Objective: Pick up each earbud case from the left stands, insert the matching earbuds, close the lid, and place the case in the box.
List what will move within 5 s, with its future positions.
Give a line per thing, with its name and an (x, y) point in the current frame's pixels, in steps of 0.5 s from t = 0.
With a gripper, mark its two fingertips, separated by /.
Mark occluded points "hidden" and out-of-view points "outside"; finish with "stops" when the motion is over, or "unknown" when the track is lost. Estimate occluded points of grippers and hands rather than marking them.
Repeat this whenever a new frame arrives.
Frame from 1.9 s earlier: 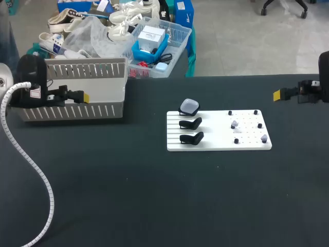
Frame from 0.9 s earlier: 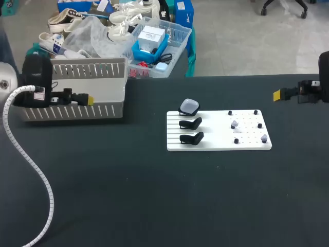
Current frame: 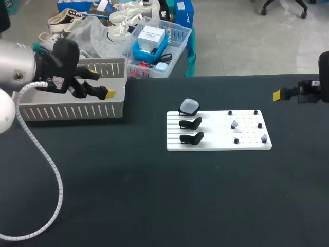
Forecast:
robot's left gripper: (101, 77)/(115, 94) (125, 77)/(134, 97) (144, 78)/(149, 97) (158, 84)/(160, 102) (168, 90)/(171, 108) (172, 94)/(175, 109) (177, 100)/(178, 111) (180, 103)/(181, 112) (183, 105)/(185, 113) stops

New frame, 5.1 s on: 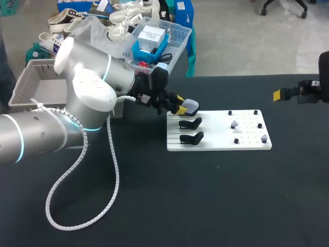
lavender earbud case: (189, 107) (189, 106) (187, 101) (182, 90) (179, 92) (185, 103) (192, 110) (196, 112) (196, 112) (199, 112) (205, 112)
robot's left gripper: (184, 105)/(185, 112) (186, 105)/(187, 111) (185, 102)/(186, 107) (180, 89)/(180, 94) (175, 89)/(175, 96) (182, 101)/(182, 108) (190, 108)/(190, 116) (194, 110)/(194, 118) (194, 110)/(194, 118) (194, 108)/(195, 116) (203, 110)/(204, 118)
robot's right gripper: (276, 98)/(298, 100) (276, 98)/(298, 100) (276, 98)/(298, 100) (276, 98)/(298, 100) (276, 98)/(298, 100) (276, 98)/(298, 100) (276, 98)/(298, 100) (276, 98)/(298, 100) (276, 98)/(298, 100) (276, 98)/(298, 100) (268, 108)/(290, 105)

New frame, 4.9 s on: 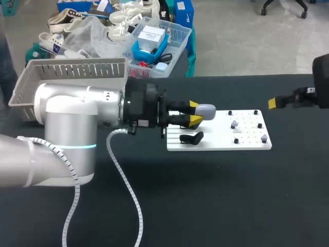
robot's right gripper: (271, 106)/(293, 105) (255, 117)/(277, 110) (238, 122)/(259, 112) (226, 123)/(248, 113) (213, 124)/(235, 114) (209, 122)/(231, 112) (209, 119)/(230, 110) (210, 118)/(232, 109) (210, 115)/(233, 107) (212, 104)/(235, 95) (238, 111)/(261, 101)

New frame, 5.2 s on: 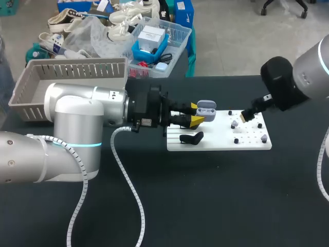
robot's right gripper: (245, 120)/(269, 110) (256, 132)/(275, 124) (263, 137)/(275, 132) (262, 141)/(274, 136) (260, 141)/(273, 135) (260, 141)/(272, 136) (262, 141)/(271, 137) (265, 140)/(269, 138) (262, 133)/(267, 131) (255, 116)/(259, 113) (240, 105)/(245, 102)

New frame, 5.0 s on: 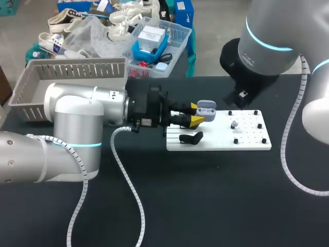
lavender earbud: hidden hidden hidden (235, 107) (224, 107) (222, 104) (219, 103) (216, 101) (214, 103) (216, 104) (214, 106)
robot's right gripper: (240, 105)/(245, 102) (234, 105)/(239, 102) (236, 105)/(240, 102) (233, 111)/(238, 108) (223, 111)/(228, 108) (221, 108)/(226, 106) (216, 105)/(221, 103) (216, 101)/(222, 100) (213, 102)/(219, 100) (216, 105)/(221, 104) (212, 106)/(218, 105)

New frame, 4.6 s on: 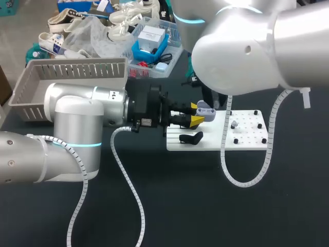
robot's right gripper: (216, 105)/(221, 104) (212, 107)/(218, 106) (212, 108)/(217, 107) (211, 109)/(217, 108) (212, 110)/(217, 109) (212, 111)/(218, 111) (212, 111)/(218, 110) (213, 110)/(218, 110) (216, 108)/(222, 107) stops

